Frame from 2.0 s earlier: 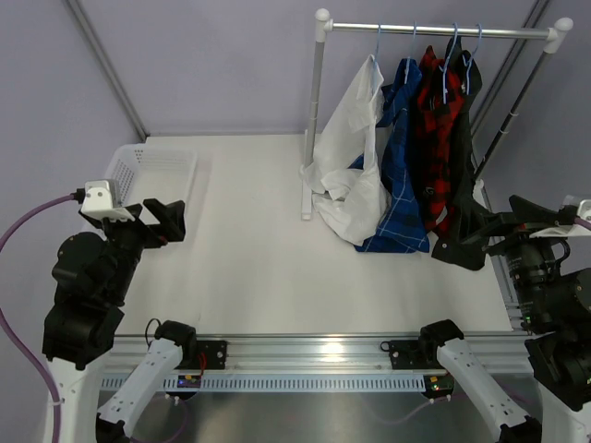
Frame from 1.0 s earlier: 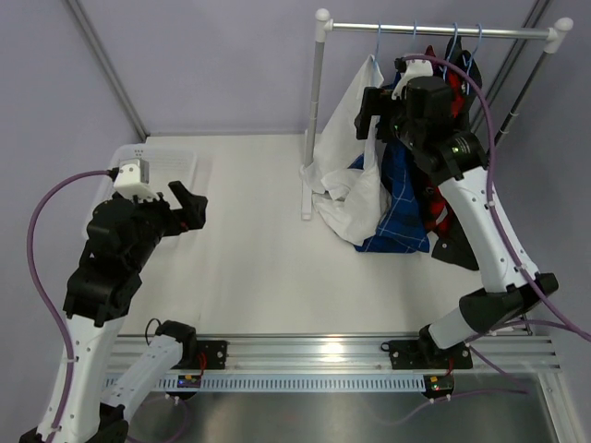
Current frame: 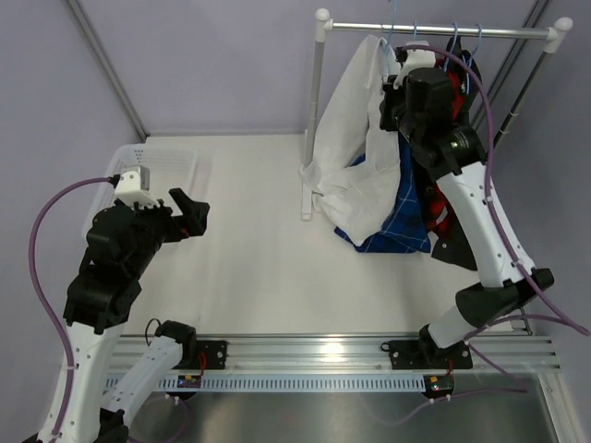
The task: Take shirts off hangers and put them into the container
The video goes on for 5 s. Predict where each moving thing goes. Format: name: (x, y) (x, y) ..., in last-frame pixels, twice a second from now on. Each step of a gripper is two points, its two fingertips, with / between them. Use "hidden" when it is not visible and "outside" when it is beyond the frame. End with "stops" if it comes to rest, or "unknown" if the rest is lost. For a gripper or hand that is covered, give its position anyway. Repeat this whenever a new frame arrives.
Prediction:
white shirt: (356, 148) (365, 173) (366, 191) (319, 167) (297, 232) (290, 250) (290, 248) (290, 247) (291, 246) stops
light blue wire hanger: (384, 60) (379, 120) (367, 144) (351, 101) (295, 153) (276, 167) (271, 164) stops
robot's left gripper: (174, 208)/(208, 204) (195, 192)/(228, 195) (239, 152)/(269, 162) (204, 140)/(239, 148) (227, 134)/(261, 142) (259, 143)/(292, 147) (276, 137)/(287, 138) (270, 136)/(270, 136) (251, 130)/(252, 130) (258, 133)/(259, 133) (255, 136)/(255, 136)
robot's right gripper: (383, 105)/(383, 105) (392, 163)/(392, 163) (382, 193)/(382, 193) (383, 151)/(383, 151) (309, 206)/(309, 206) (298, 196)/(298, 196) (290, 198)/(291, 198) (285, 198)/(306, 184) (313, 170)/(340, 165) (281, 186)/(306, 188) (289, 169)/(308, 176)

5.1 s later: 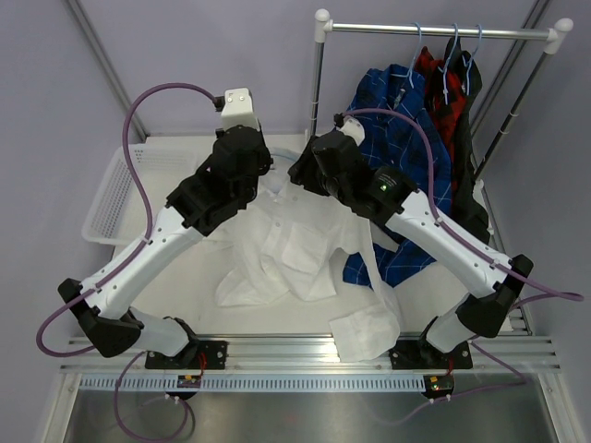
white shirt: (292, 243) (294, 243) (299, 240) (299, 240) (298, 240) (296, 241) (293, 242) (290, 244) (283, 241) (271, 236) (267, 235)
light blue wire hanger: (268, 162) (269, 164) (268, 171) (264, 175) (261, 179) (262, 181) (262, 183) (262, 185) (250, 181) (244, 176) (250, 175)
robot's left gripper: (255, 136)/(256, 136) (249, 138)/(250, 138) (250, 144)/(251, 144) (245, 149)/(246, 149) (239, 154)/(240, 155) (238, 158)/(239, 158) (239, 162)/(239, 162) (245, 163)/(246, 164) (243, 162)/(244, 163) (219, 146)/(220, 146) (231, 153)/(231, 153)
robot's right gripper: (291, 170)/(305, 176) (314, 179)/(314, 179) (336, 178)/(336, 178) (348, 175)/(348, 175) (354, 178)/(354, 178) (353, 186)/(353, 186) (348, 196)/(348, 196) (351, 192)/(351, 192) (355, 187)/(355, 187) (378, 180)/(386, 181) (336, 154)/(354, 149)

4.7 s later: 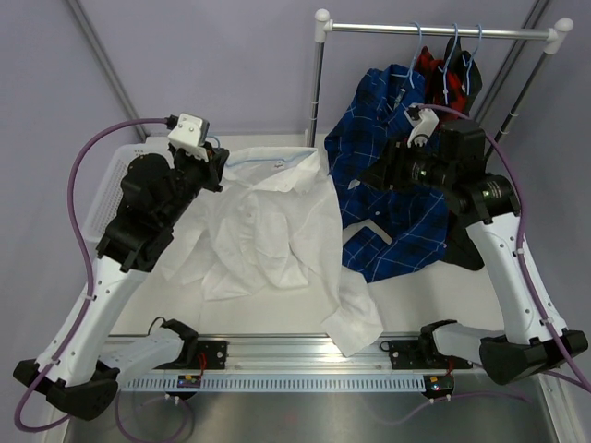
white shirt: (266, 233) (268, 238) (269, 240) (270, 242) (270, 243) (270, 244) (270, 245) (271, 248) (272, 252) (276, 261) (277, 263)
light blue wire hanger: (246, 173) (253, 177) (255, 179) (257, 181) (258, 182) (260, 184) (261, 185) (277, 173) (292, 160) (291, 147) (274, 170)
robot's left gripper: (227, 150)/(228, 150) (237, 156)/(238, 156) (240, 160)/(241, 161) (243, 160)/(243, 161) (243, 160)/(244, 160) (242, 162)/(243, 162) (245, 164)/(245, 165) (245, 159)/(246, 160) (266, 129)/(267, 130) (265, 120)/(265, 121) (248, 153)/(249, 153)
robot's right gripper: (359, 175)/(373, 173) (321, 156)/(338, 150) (325, 166)/(338, 160) (324, 172)/(337, 165) (328, 176)/(333, 174) (332, 176)/(332, 176) (339, 183)/(339, 183) (344, 193)/(344, 193) (313, 205)/(313, 205) (298, 228)/(298, 228) (311, 238)/(329, 231)

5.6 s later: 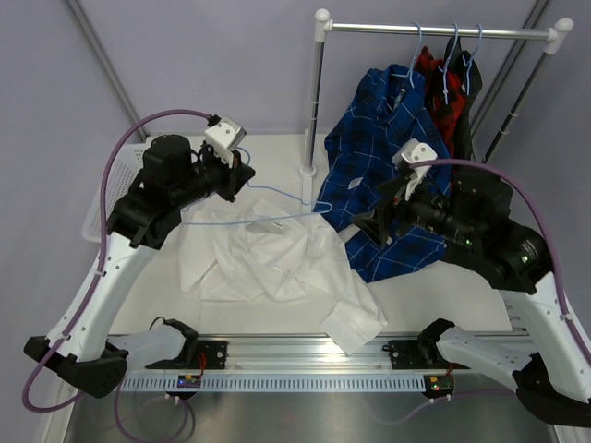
light blue wire hanger: (251, 201) (264, 199) (276, 197) (312, 189) (357, 171) (364, 127) (371, 83) (361, 89) (366, 92) stops
robot's left gripper: (254, 171)/(255, 171) (280, 173)/(281, 173) (289, 161)/(289, 162) (275, 145)/(298, 174) (206, 198)/(242, 207) (202, 209)/(237, 211) (207, 219)/(241, 220) (221, 227)/(254, 230) (257, 240)/(288, 251) (263, 242)/(294, 253) (251, 248)/(280, 254)
robot's right gripper: (350, 216)/(373, 188) (305, 209)/(316, 186) (305, 203)/(307, 198) (319, 205)/(319, 205) (372, 167)/(372, 167) (381, 98)/(381, 98) (370, 95)/(370, 95) (348, 120)/(380, 119) (395, 162)/(432, 157) (386, 197)/(420, 192) (376, 201)/(408, 194)

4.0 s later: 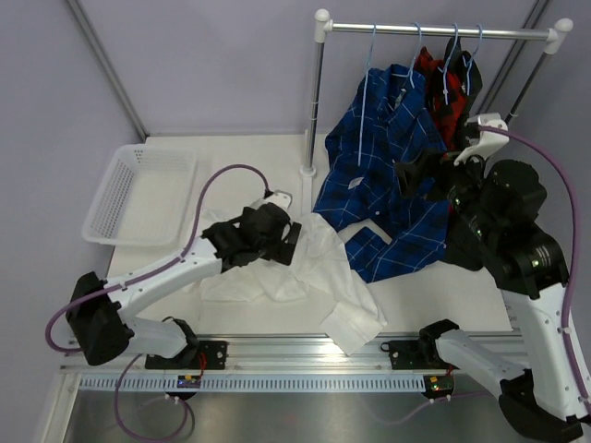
white shirt: (277, 264) (277, 264) (277, 263) (277, 262) (242, 206) (154, 166) (103, 144) (80, 143) (60, 128) (63, 111) (93, 130)
robot's left gripper: (257, 240)/(288, 251) (263, 242)/(294, 253) (251, 248)/(280, 254) (274, 249)/(275, 249) (228, 156)/(228, 156) (86, 82)/(87, 81) (50, 51)/(50, 51) outside outside outside (89, 30)/(89, 30)
robot's right gripper: (395, 162)/(432, 157) (386, 197)/(420, 192) (376, 201)/(408, 194) (376, 202)/(408, 194) (378, 203)/(410, 193) (368, 206)/(397, 194) (359, 214)/(385, 202) (354, 215)/(379, 204) (349, 217)/(372, 207) (343, 219)/(366, 210) (341, 222)/(363, 213)

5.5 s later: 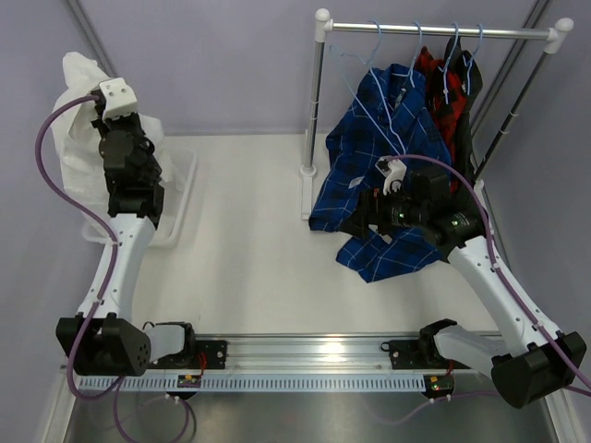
white shirt: (109, 148) (117, 185) (129, 208) (129, 204) (129, 199) (136, 202) (139, 203) (137, 202) stops
robot's left gripper: (103, 105)/(103, 105) (113, 154)/(113, 154) (133, 179)/(133, 179) (134, 168)/(134, 168) (138, 170)/(138, 170) (145, 175)/(146, 174) (153, 194)/(168, 188) (138, 180)/(167, 167) (184, 165)/(220, 164) (158, 190)/(197, 190) (138, 201)/(181, 202)
robot's right gripper: (341, 227)/(363, 220) (341, 232)/(362, 225) (341, 236)/(362, 229) (343, 240)/(363, 232) (343, 240)/(363, 233) (344, 242)/(365, 234) (346, 242)/(367, 234) (352, 239)/(375, 229) (366, 227)/(392, 215) (419, 205)/(458, 193) (440, 201)/(483, 194)

